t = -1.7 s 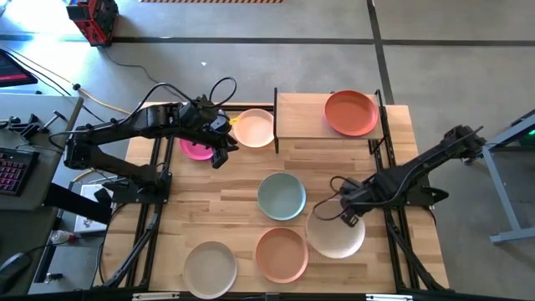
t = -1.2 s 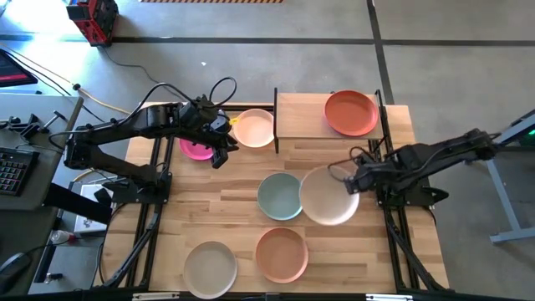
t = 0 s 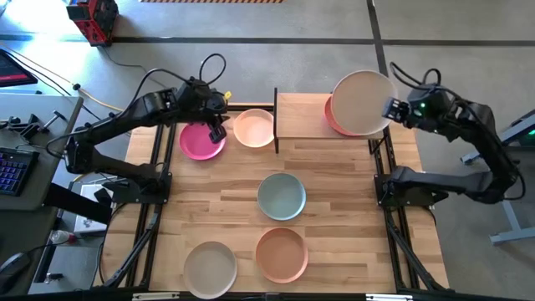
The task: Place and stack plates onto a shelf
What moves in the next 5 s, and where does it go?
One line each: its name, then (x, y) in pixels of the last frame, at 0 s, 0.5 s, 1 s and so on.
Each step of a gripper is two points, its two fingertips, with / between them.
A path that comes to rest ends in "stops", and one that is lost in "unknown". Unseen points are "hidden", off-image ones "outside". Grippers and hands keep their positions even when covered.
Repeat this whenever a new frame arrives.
cream plate: (364, 103) (357, 102) (352, 103) (352, 106) (352, 109) stops
robot's left gripper: (226, 112)/(229, 117) (221, 100)/(224, 105) (218, 98)/(221, 102) (216, 96)/(219, 99) (216, 96)/(219, 100) (216, 96)/(219, 100) (215, 96)/(219, 100) (204, 110)/(207, 114) (202, 133)/(205, 136) (202, 149)/(204, 152) (205, 153)/(207, 157)
robot's right gripper: (390, 111)/(390, 111) (380, 112)/(380, 112) (374, 118)/(374, 118) (374, 119)/(374, 119) (372, 117)/(376, 120) (373, 117)/(378, 121) (367, 120)/(372, 124) (349, 108)/(354, 110) (339, 101)/(342, 102) (334, 102)/(338, 104) (330, 104)/(335, 105)

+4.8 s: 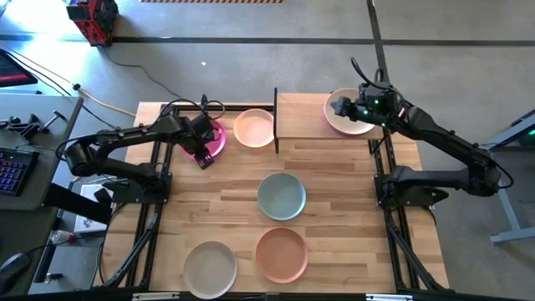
magenta plate: (202, 139) (202, 138) (202, 137) (203, 137) (203, 137) (210, 138) (220, 146) (226, 149) (228, 143) stops
robot's left gripper: (204, 152)/(206, 155) (209, 156)/(211, 159) (208, 155)/(210, 158) (207, 157)/(207, 157) (206, 156)/(206, 156) (205, 158)/(205, 158) (207, 166)/(207, 166) (210, 167)/(210, 167) (212, 160)/(212, 160) (214, 159)/(214, 159) (218, 159)/(218, 159)
robot's right gripper: (331, 104)/(335, 105) (330, 104)/(335, 105) (330, 105)/(334, 106) (330, 105)/(334, 106) (323, 110)/(326, 111) (312, 121)/(315, 122) (282, 144)/(284, 144) (261, 135)/(263, 133) (259, 130)/(264, 127) (255, 135)/(260, 133) (256, 136)/(261, 133)

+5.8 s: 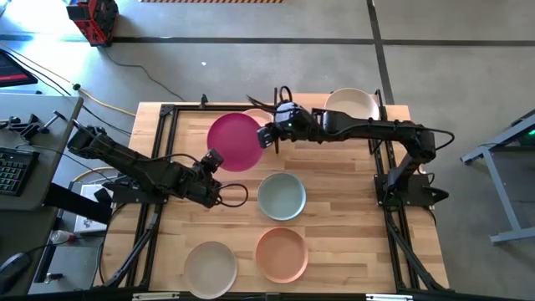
magenta plate: (236, 142) (238, 142) (240, 141) (244, 144) (254, 139) (285, 125) (317, 114) (341, 110) (352, 106) (351, 108) (349, 109)
robot's left gripper: (219, 159)/(219, 159) (222, 159)/(222, 159) (225, 160)/(225, 160) (228, 161)/(227, 164) (227, 164)/(229, 171) (229, 152)/(232, 159) (223, 117)/(226, 124) (216, 93)/(221, 100) (219, 87)/(224, 93) stops
robot's right gripper: (260, 129)/(265, 126) (263, 132)/(268, 129) (265, 131)/(265, 131) (267, 133)/(267, 133) (275, 129)/(275, 129) (309, 112)/(309, 112) (342, 110)/(342, 110) (369, 112)/(369, 112) (372, 116)/(372, 116) stops

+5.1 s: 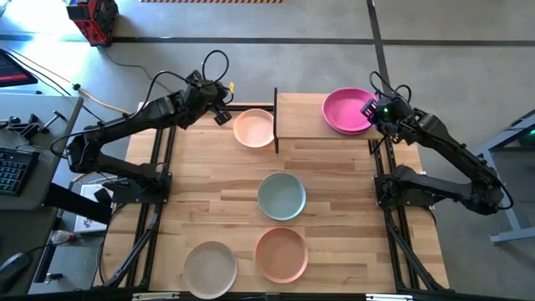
robot's left gripper: (218, 86)/(223, 92) (220, 86)/(224, 93) (218, 85)/(223, 91) (217, 84)/(222, 91) (215, 84)/(219, 91) (213, 88)/(218, 93) (217, 94)/(221, 100) (219, 104)/(223, 109) (220, 106)/(224, 112) (224, 113)/(227, 118) (234, 130)/(234, 136)
robot's right gripper: (369, 116)/(372, 119) (374, 114)/(377, 118) (340, 107)/(343, 110) (322, 106)/(326, 106) (316, 118)/(322, 118) (322, 123)/(328, 123) (329, 120)/(335, 120) (322, 116)/(328, 116) (324, 126)/(330, 125) (327, 122)/(333, 121) (323, 117)/(329, 116)

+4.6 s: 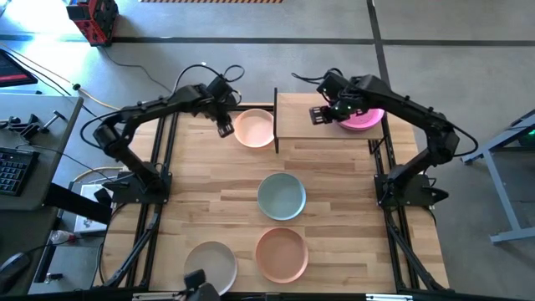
light peach plate: (255, 128) (255, 128) (255, 128) (255, 128) (255, 128) (255, 128) (252, 128) (250, 127) (241, 119) (234, 107) (248, 125)
robot's left gripper: (228, 117)/(230, 123) (236, 135)/(235, 141) (242, 136)/(241, 142) (244, 140)/(242, 146) (246, 141)/(244, 147) (249, 142)/(247, 148) (249, 143)/(248, 149) (247, 147)/(247, 147) (235, 138)/(235, 138) (227, 131)/(227, 131) (232, 144)/(232, 144)
robot's right gripper: (324, 119)/(330, 118) (323, 117)/(329, 115) (323, 116)/(329, 115) (323, 116)/(329, 115) (323, 116)/(329, 115) (323, 116)/(329, 115) (323, 116)/(329, 115) (323, 116)/(329, 115) (312, 119)/(317, 118) (286, 117)/(291, 116) (280, 116)/(285, 115)

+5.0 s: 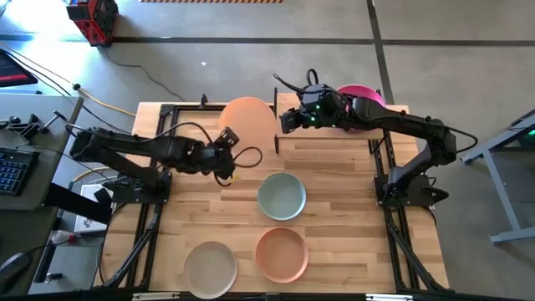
light peach plate: (247, 125) (252, 125) (253, 124) (253, 125) (255, 125) (261, 116) (269, 102) (275, 98) (285, 97) (296, 102) (301, 110)
robot's left gripper: (231, 144)/(231, 144) (235, 143)/(235, 143) (236, 143)/(236, 143) (238, 143)/(237, 143) (238, 139)/(237, 144) (237, 132)/(239, 140) (245, 105)/(249, 112) (248, 104)/(251, 112) (245, 101)/(249, 109) (244, 98)/(247, 105) (237, 87)/(241, 94)
robot's right gripper: (280, 116)/(285, 114) (278, 123)/(283, 121) (277, 125)/(282, 123) (278, 125)/(279, 124) (279, 125)/(279, 125) (287, 115)/(287, 115) (295, 104)/(295, 104) (297, 95)/(297, 95) (308, 92)/(308, 92) (320, 93)/(320, 93) (322, 102)/(322, 102)

